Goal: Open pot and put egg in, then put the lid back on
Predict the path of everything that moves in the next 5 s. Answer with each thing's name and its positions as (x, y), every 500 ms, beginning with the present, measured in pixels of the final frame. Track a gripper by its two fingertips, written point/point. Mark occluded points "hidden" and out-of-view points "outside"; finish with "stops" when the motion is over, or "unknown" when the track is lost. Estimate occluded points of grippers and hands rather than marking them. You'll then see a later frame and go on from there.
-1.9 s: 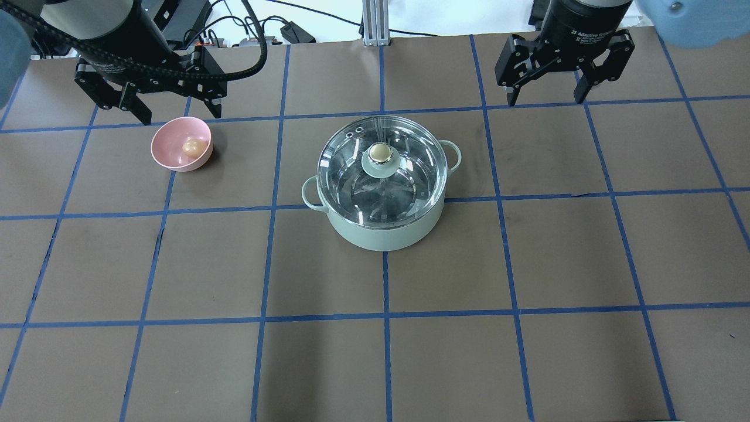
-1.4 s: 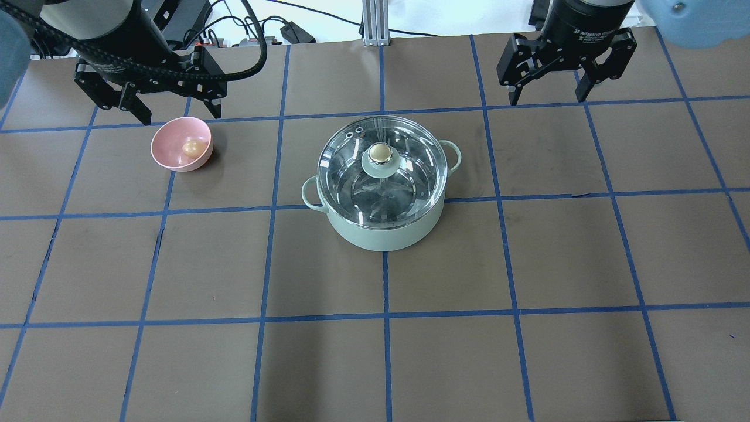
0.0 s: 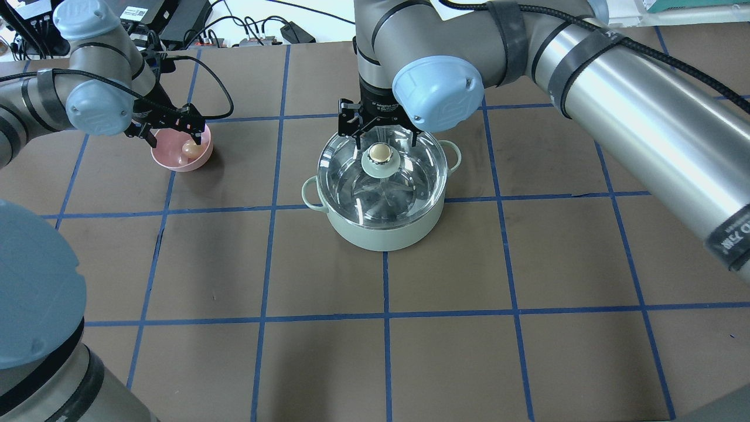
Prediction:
glass pot lid: (382, 171) (382, 171) (381, 168) (380, 165) (415, 155) (483, 137) (551, 118) (584, 111) stops
robot's left gripper: (158, 144)/(198, 141) (161, 145)/(201, 143) (162, 145)/(202, 142) (160, 143)/(200, 141) (162, 147)/(201, 144) (167, 147)/(205, 144) (169, 149)/(206, 145) stops
robot's right gripper: (362, 149)/(412, 146) (362, 158)/(410, 156) (362, 162)/(407, 160) (368, 161)/(394, 160) (373, 144)/(400, 143) (460, 103)/(490, 101) (562, 95)/(594, 91) (575, 97)/(608, 92) stops

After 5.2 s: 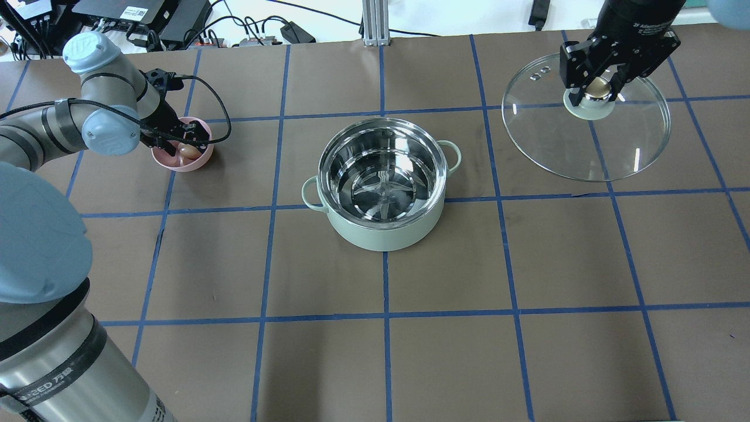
glass pot lid: (586, 117) (586, 121) (586, 123) (586, 123) (586, 123) (586, 123) (587, 123) (589, 124) (583, 122) (528, 123) (428, 141)
brown egg: (189, 150) (189, 151) (189, 151) (181, 136) (242, 119) (342, 139) (379, 158) (392, 176) (417, 188) stops
robot's left gripper: (176, 153)/(206, 152) (182, 154)/(208, 153) (183, 154)/(206, 153) (171, 138)/(197, 136) (248, 122)/(277, 116) (343, 150)/(373, 140) (376, 177)/(405, 169) (369, 172)/(413, 160) (304, 145)/(354, 130) (208, 157)/(268, 145) (160, 148)/(223, 149)
robot's right gripper: (576, 103)/(609, 99) (576, 107)/(608, 103) (576, 109)/(608, 104) (576, 109)/(608, 105) (576, 109)/(608, 105) (576, 110)/(608, 105) (577, 110)/(609, 106) (579, 111)/(612, 106) (575, 108)/(608, 103) (497, 113)/(527, 106) (409, 134)/(437, 127)

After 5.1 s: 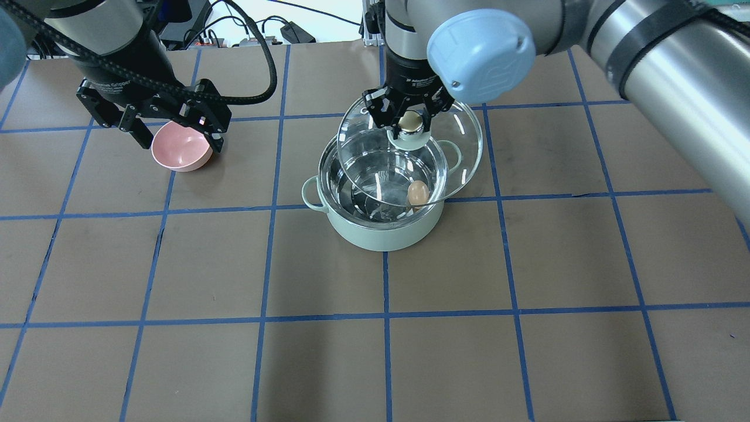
glass pot lid: (410, 144) (380, 154) (380, 162) (381, 170) stops
robot's left gripper: (155, 146)/(219, 148) (151, 127)/(215, 130) stops
robot's right gripper: (398, 137)/(426, 130) (364, 149)/(391, 143) (367, 158)/(393, 151) (369, 164)/(394, 157) (370, 169)/(395, 163) (369, 169)/(394, 163) (370, 170)/(395, 164) (368, 171)/(393, 165) (369, 173)/(394, 167) (369, 174)/(394, 167) (357, 161)/(404, 150)

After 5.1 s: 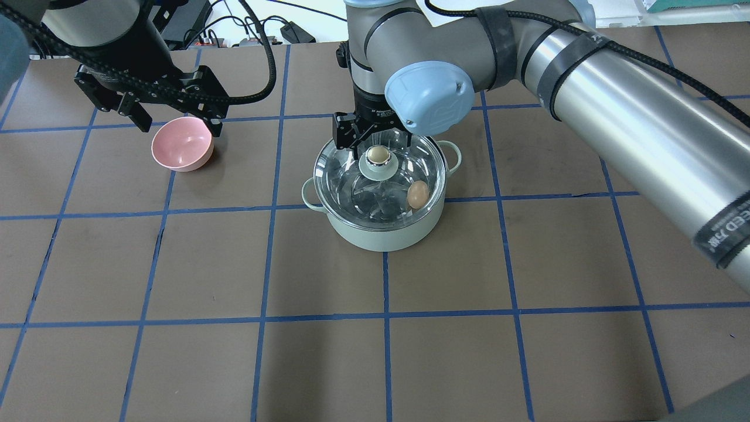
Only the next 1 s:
robot's right gripper: (358, 159)/(406, 148) (383, 145)/(434, 135) (458, 114)/(515, 109)

